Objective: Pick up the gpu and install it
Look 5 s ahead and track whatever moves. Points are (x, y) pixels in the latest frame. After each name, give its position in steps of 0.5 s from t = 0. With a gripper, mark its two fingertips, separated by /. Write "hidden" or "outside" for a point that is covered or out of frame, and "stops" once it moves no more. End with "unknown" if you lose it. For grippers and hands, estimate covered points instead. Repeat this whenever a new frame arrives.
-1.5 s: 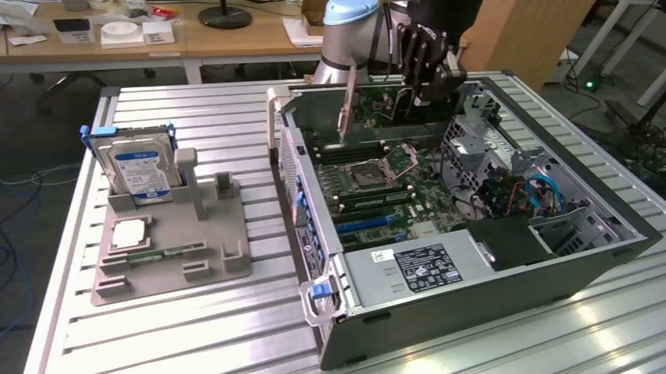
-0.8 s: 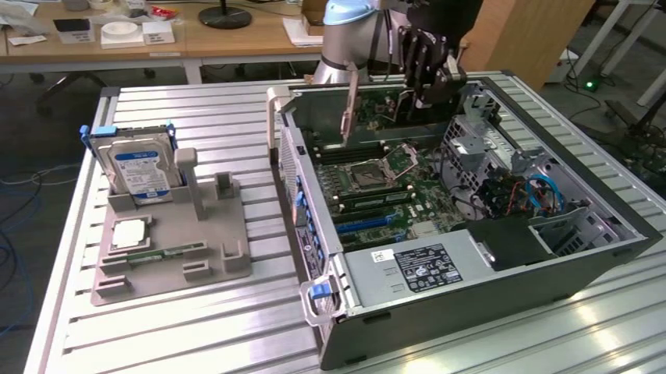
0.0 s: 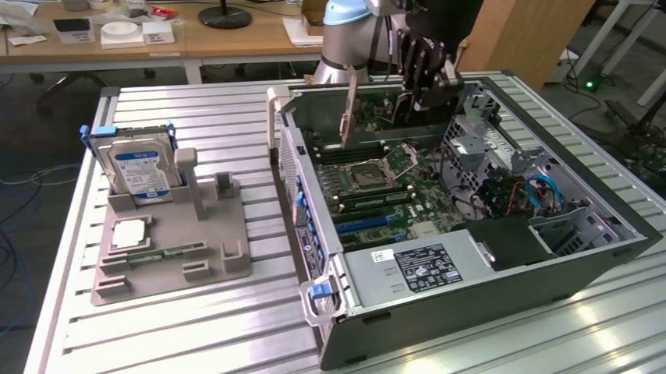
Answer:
graphics card: (398, 109) (398, 110) (398, 111) (398, 112) (397, 114) (397, 115) (396, 116) (396, 119) (395, 121) (393, 124) (392, 130)
gripper: (406, 113)/(411, 121) (406, 114)/(411, 122) (407, 116)/(411, 124) (407, 116)/(411, 125) (406, 118)/(411, 126) (406, 119)/(410, 127) (406, 121)/(410, 129) (405, 122)/(410, 130) (405, 123)/(409, 132) (404, 127)/(408, 135) (403, 133)/(407, 142)

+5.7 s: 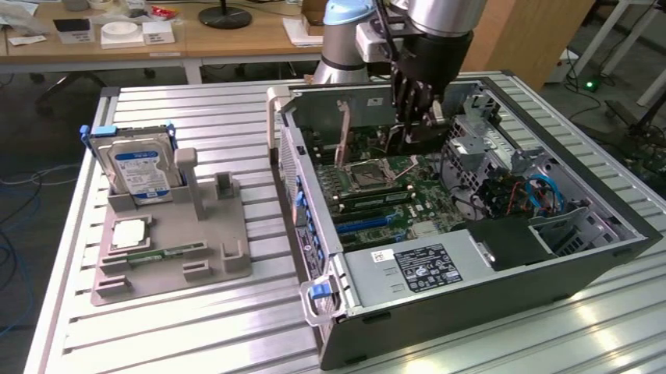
graphics card: (389, 138) (387, 145) (385, 150) (384, 155) (383, 159) (381, 163) (378, 167) (378, 173) (379, 177) (379, 179) (375, 184)
gripper: (399, 142)/(403, 151) (397, 148)/(401, 157) (395, 152)/(400, 161) (394, 157)/(398, 165) (393, 161)/(397, 169) (392, 164)/(396, 173) (387, 168)/(391, 176) (386, 174)/(390, 183) (388, 179)/(392, 188) (388, 181)/(392, 190) (383, 185)/(387, 194)

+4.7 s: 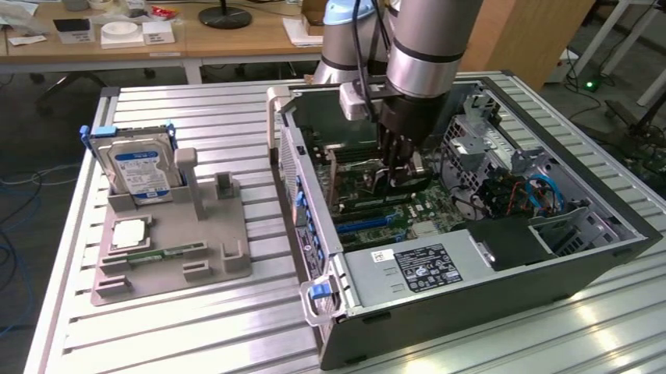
graphics card: (377, 181) (374, 186) (373, 192) (373, 197) (371, 199) (370, 201) stops
gripper: (387, 183)/(391, 191) (382, 187)/(386, 196) (381, 193)/(385, 202) (381, 199)/(384, 208) (379, 203)/(383, 212) (377, 204)/(380, 213) (375, 205)/(378, 214) stops

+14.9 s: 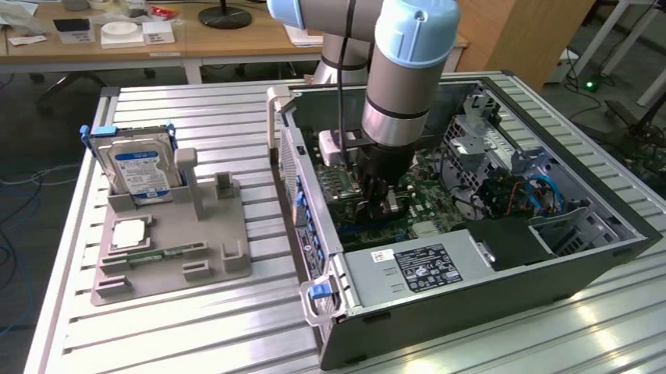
gripper: (366, 213)/(370, 221) (366, 213)/(370, 222) (366, 213)/(370, 222) (365, 213)/(369, 222) (365, 214)/(368, 222) (365, 216)/(368, 225) (365, 216)/(368, 225) (364, 213)/(369, 225) (366, 208)/(371, 220) (368, 201)/(373, 213) (371, 194)/(375, 206)

